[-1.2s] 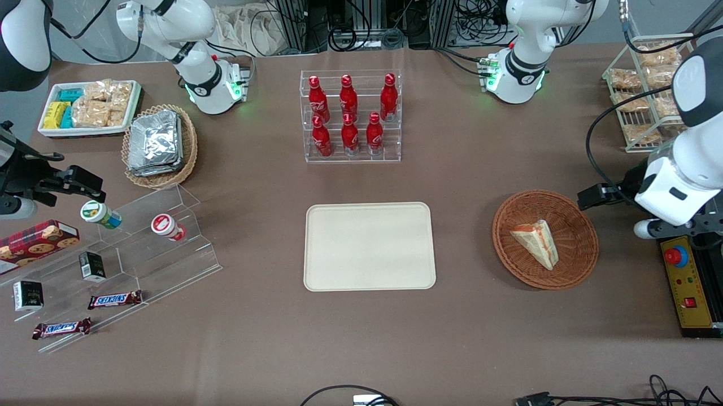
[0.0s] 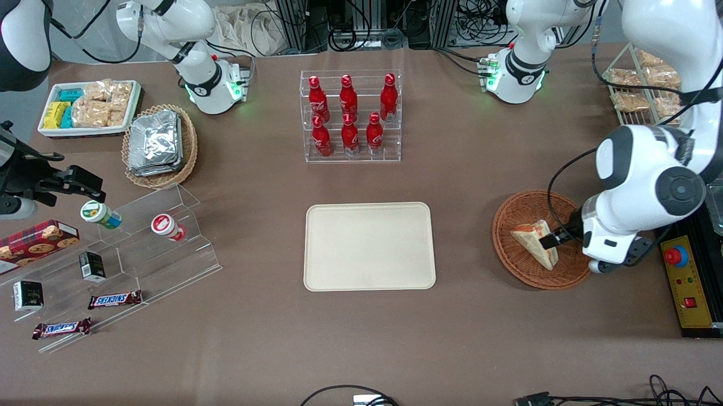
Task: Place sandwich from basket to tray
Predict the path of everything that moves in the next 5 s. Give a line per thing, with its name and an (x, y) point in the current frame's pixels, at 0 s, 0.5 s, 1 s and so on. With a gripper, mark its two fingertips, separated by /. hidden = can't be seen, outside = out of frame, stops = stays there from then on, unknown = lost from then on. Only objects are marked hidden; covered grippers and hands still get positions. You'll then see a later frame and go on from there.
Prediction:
right gripper: (585, 244)/(596, 253) (561, 245)/(574, 246) (544, 248)/(557, 241) (542, 251)/(554, 242) (537, 245)/(549, 236) (494, 244)/(506, 239) (451, 244)/(464, 241) (413, 243)/(428, 243) (423, 241)/(442, 241) (489, 228)/(509, 228) (555, 216)/(576, 216)

